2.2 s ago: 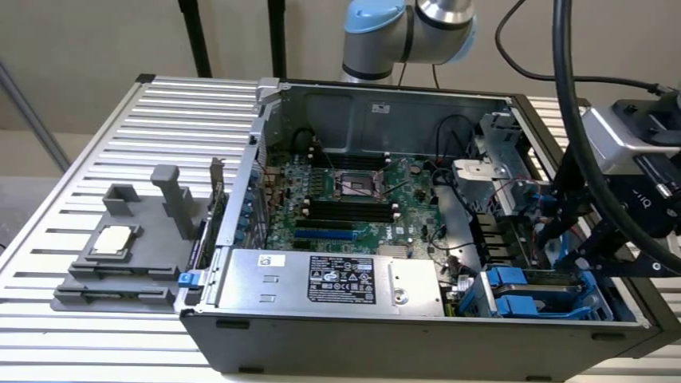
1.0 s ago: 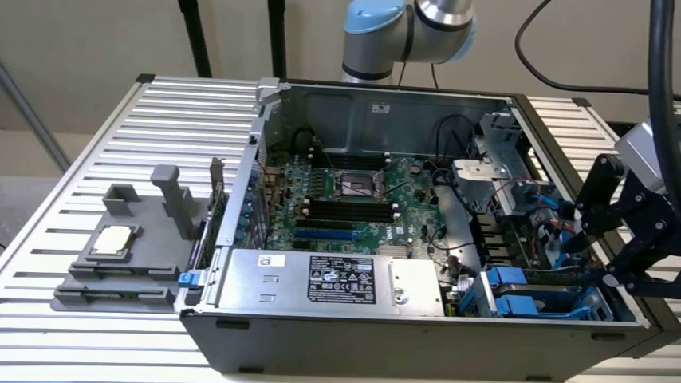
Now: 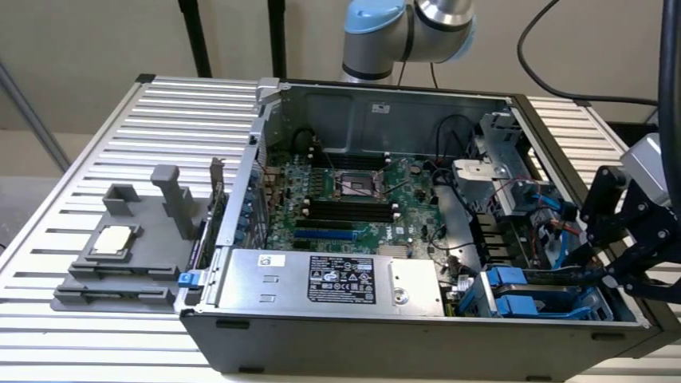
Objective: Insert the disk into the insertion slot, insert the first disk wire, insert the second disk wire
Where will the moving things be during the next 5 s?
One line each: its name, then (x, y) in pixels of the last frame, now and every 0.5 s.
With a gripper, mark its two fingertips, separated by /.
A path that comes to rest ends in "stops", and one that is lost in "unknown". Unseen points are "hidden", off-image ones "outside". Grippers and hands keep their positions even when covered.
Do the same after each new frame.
black power connector with coloured wires: (563, 240) (563, 240) (563, 240) (563, 238) (562, 237) (559, 236) (554, 237) (550, 238) stops
gripper: (575, 260)/(587, 281) (573, 259)/(585, 280) (571, 253)/(582, 274) (570, 252)/(580, 271) (573, 257)/(576, 264) (563, 257)/(567, 263) (553, 256)/(556, 262) (548, 256)/(551, 262) (548, 256)/(551, 263) (550, 258)/(553, 264) (552, 260)/(555, 267)

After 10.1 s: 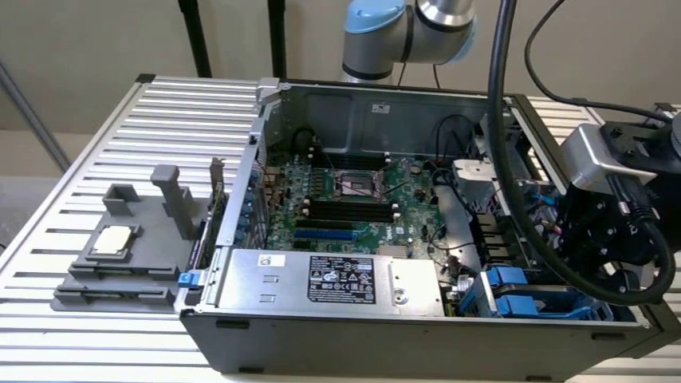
gripper: (549, 266)/(551, 272) (548, 267)/(550, 273) (548, 268)/(549, 274) (548, 268)/(550, 275) (551, 261)/(555, 274) (545, 259)/(549, 273) (545, 259)/(549, 273) (545, 259)/(549, 273) (544, 259)/(547, 273) (538, 251)/(542, 265) (546, 236)/(550, 250)

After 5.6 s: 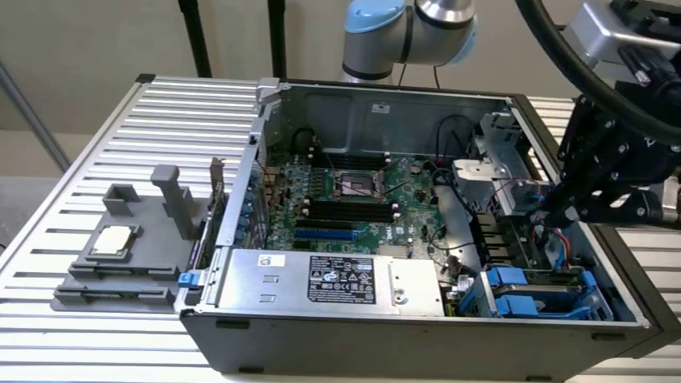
gripper: (551, 209)/(555, 223) (542, 192)/(546, 205) (545, 182)/(549, 194) (559, 181)/(564, 192) (565, 189)/(571, 201) (570, 197)/(576, 207) (566, 192)/(573, 202) (569, 198)/(576, 207) (564, 201)/(571, 210) (558, 193)/(565, 202) (552, 184)/(559, 192)

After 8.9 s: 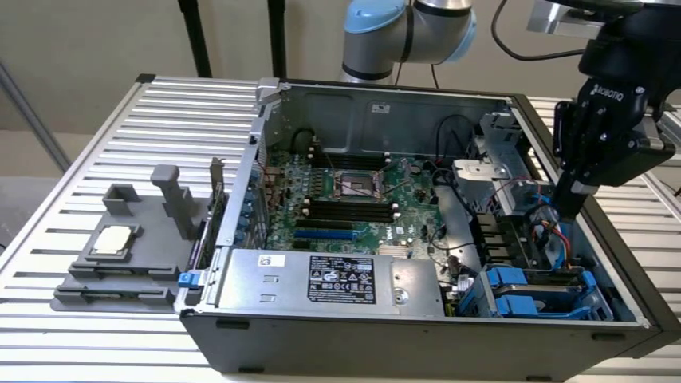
blue SATA cable: (560, 227) (559, 227) (558, 228) (558, 229) (557, 230) (556, 232) (554, 235) stops
gripper: (561, 206)/(565, 210) (560, 207)/(563, 210) (558, 211)/(561, 214) (554, 209)/(556, 212) (553, 214)/(555, 219) (554, 225)/(557, 230) (555, 233)/(557, 238) (552, 237)/(554, 243) (546, 239)/(548, 244) stops

